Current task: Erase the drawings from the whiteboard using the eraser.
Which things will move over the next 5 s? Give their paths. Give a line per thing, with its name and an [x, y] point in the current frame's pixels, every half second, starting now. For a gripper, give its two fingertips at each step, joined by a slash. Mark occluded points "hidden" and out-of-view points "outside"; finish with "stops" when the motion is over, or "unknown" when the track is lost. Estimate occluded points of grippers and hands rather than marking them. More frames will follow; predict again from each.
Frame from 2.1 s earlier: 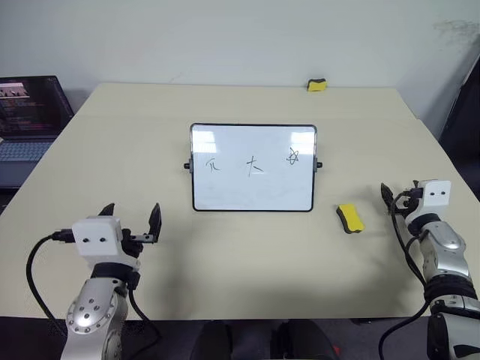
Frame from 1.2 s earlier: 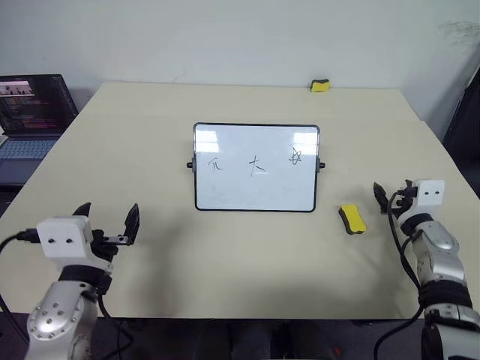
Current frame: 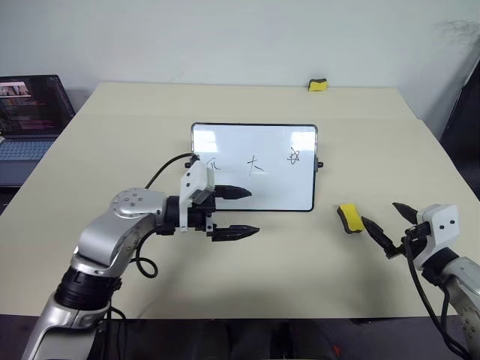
yellow and black eraser: [350, 218] [350, 218] [350, 218] [354, 217] [356, 216] [342, 196] [317, 165] [298, 149] [293, 166] [291, 173] [299, 153]
left gripper: [252, 194]/[260, 229] [264, 197]/[270, 233] [270, 204]/[272, 241] [270, 203]/[273, 239] [264, 205]/[268, 240] [250, 192]/[261, 225] [234, 171]/[254, 198] [224, 155]/[250, 179] [228, 162]/[252, 188] [231, 169]/[254, 195] [230, 172]/[254, 197]
right gripper: [361, 217]/[392, 202] [351, 213]/[382, 203] [341, 213]/[368, 203] [342, 211]/[364, 203] [343, 209]/[363, 202] [328, 191]/[347, 184] [303, 161]/[322, 154] [284, 146]/[302, 139] [281, 166]/[295, 157] [281, 175]/[293, 164] [289, 154]/[303, 144]

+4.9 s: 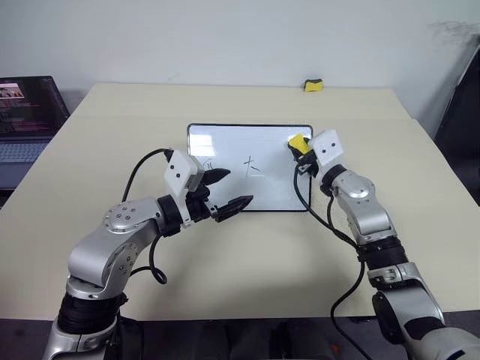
yellow and black eraser: [301, 146] [293, 178] [284, 176] [267, 166] [256, 150] [253, 157] [253, 182] [257, 150] [247, 173] [260, 160] [260, 191]
left gripper: [230, 172]/[253, 196] [231, 173]/[254, 197] [217, 177]/[241, 199] [194, 181]/[223, 200] [179, 179]/[208, 197] [183, 179]/[213, 197] [185, 180]/[214, 198] [185, 181]/[214, 199] [189, 182]/[217, 200] stops
right gripper: [290, 147]/[305, 138] [283, 181]/[295, 169] [271, 177]/[286, 167] [251, 167]/[266, 155] [244, 152]/[257, 139] [243, 159]/[253, 146] [244, 187]/[249, 172] [246, 153]/[256, 140] [236, 177]/[244, 163] [250, 163]/[258, 149] [250, 196]/[255, 182]

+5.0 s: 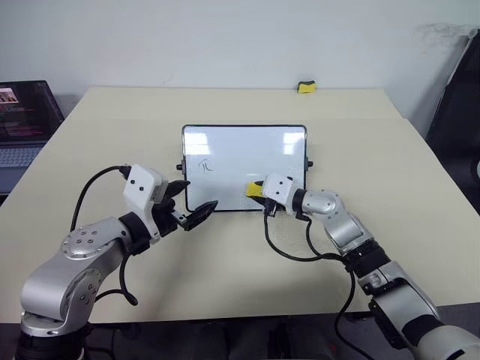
yellow and black eraser: [260, 191] [292, 220] [293, 227] [260, 200] [219, 159] [215, 149] [217, 158] [209, 158] [199, 168] [195, 157] [204, 176]
left gripper: [191, 182]/[218, 201] [180, 203]/[207, 223] [155, 211]/[185, 229] [144, 203]/[175, 219] [147, 191]/[178, 207] [154, 184]/[183, 200] [157, 184]/[186, 201] [158, 186]/[188, 202] [159, 187]/[188, 204] stops
right gripper: [250, 196]/[255, 182] [274, 223]/[287, 210] [275, 232]/[287, 218] [246, 207]/[253, 190] [210, 166]/[214, 150] [207, 155]/[212, 140] [210, 164]/[213, 149] [202, 164]/[205, 149] [193, 175]/[195, 160] [187, 163]/[190, 148] [197, 183]/[197, 168]

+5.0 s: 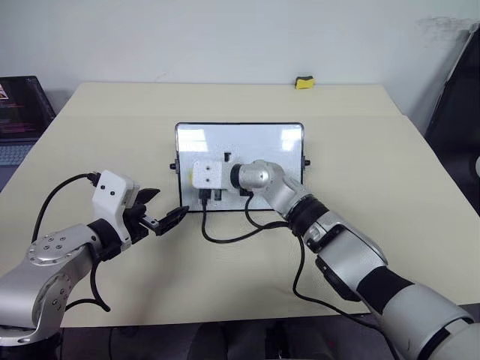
yellow and black eraser: [204, 176] [197, 169] hidden hidden hidden hidden [223, 173] [260, 184] [305, 199] [350, 214] [350, 214]
left gripper: [161, 190]/[189, 206] [161, 190]/[190, 206] [161, 190]/[191, 206] [162, 190]/[191, 206] [163, 188]/[192, 205] [164, 189]/[193, 205] [166, 189]/[194, 205] [195, 194]/[217, 217] [232, 200]/[245, 231] [268, 205]/[272, 245] [264, 202]/[271, 240]
right gripper: [197, 183]/[197, 168] [188, 175]/[191, 161] [192, 161]/[197, 147] [193, 174]/[196, 160] [201, 174]/[203, 160] [208, 181]/[209, 166] [215, 179]/[217, 164] [251, 187]/[258, 175] [295, 198]/[308, 188] [339, 208]/[358, 201] [338, 208]/[359, 200]

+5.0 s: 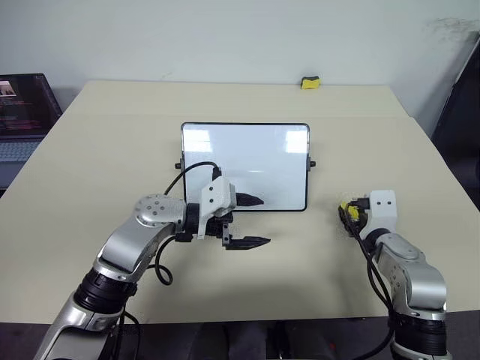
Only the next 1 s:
left gripper: [264, 202]/[271, 240] [209, 182]/[233, 205] [139, 211]/[179, 212]
right gripper: [338, 208]/[359, 200] [308, 183]/[338, 173] [301, 220]/[327, 205]

